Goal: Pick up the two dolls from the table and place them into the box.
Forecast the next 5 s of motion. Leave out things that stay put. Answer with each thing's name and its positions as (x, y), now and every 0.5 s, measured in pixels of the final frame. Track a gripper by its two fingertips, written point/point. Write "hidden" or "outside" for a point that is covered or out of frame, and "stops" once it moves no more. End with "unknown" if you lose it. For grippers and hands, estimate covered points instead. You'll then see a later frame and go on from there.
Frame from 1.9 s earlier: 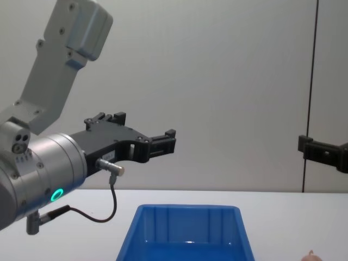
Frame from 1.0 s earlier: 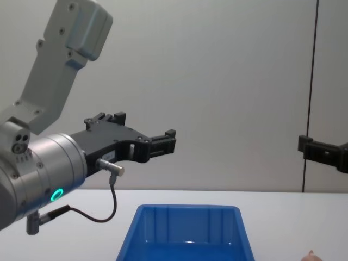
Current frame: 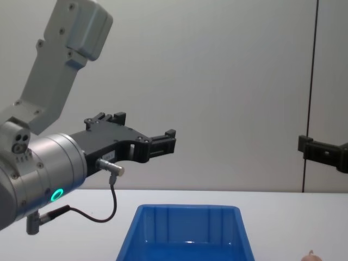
right gripper: (303, 142)/(347, 131) (309, 152)/(347, 140) (324, 171)/(347, 158) outside outside outside outside outside outside outside (259, 185)/(279, 173)

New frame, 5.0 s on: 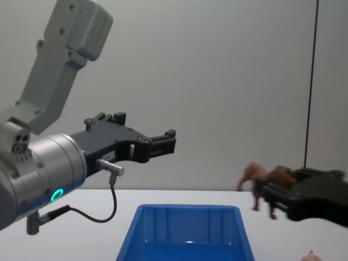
brown toy elephant: (266, 185) (213, 232) (159, 256) stops
pink toy pig: (312, 258) (312, 258) (312, 258) (312, 258) (312, 258) (312, 258) (312, 258) (312, 258) (309, 251) (293, 223) (254, 182)
right gripper: (259, 185)/(279, 173) (215, 200)/(243, 185) (208, 212)/(249, 190) (248, 218)/(295, 199) (297, 241)/(339, 222) outside outside outside outside (292, 237)/(314, 229) (252, 196)/(273, 187)

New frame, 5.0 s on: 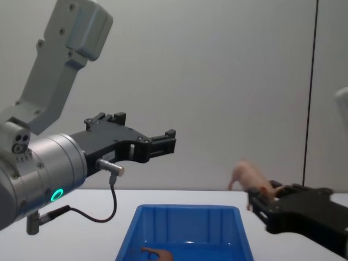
pink toy pig: (254, 182) (203, 252) (210, 255) stops
left gripper: (121, 117)/(171, 134) (121, 117)/(171, 134) (121, 117)/(171, 134) (121, 117)/(171, 134) (120, 118)/(170, 135) (111, 126)/(162, 142) (85, 149)/(136, 163) (56, 187)/(109, 198) (38, 222)/(92, 232) outside outside
right gripper: (252, 196)/(273, 187) (205, 210)/(238, 200) (194, 218)/(241, 202) (242, 215)/(293, 203) (282, 215)/(334, 205) (301, 216)/(347, 208) (306, 217)/(347, 209) stops

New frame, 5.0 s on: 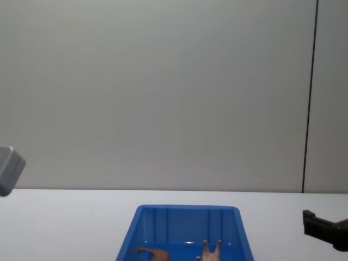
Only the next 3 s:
round blue toy: hidden hidden hidden hidden (121, 183) (150, 217) hidden
left gripper: outside outside outside outside (115, 164)/(128, 166) (140, 154)/(158, 158) (170, 143)/(203, 152)

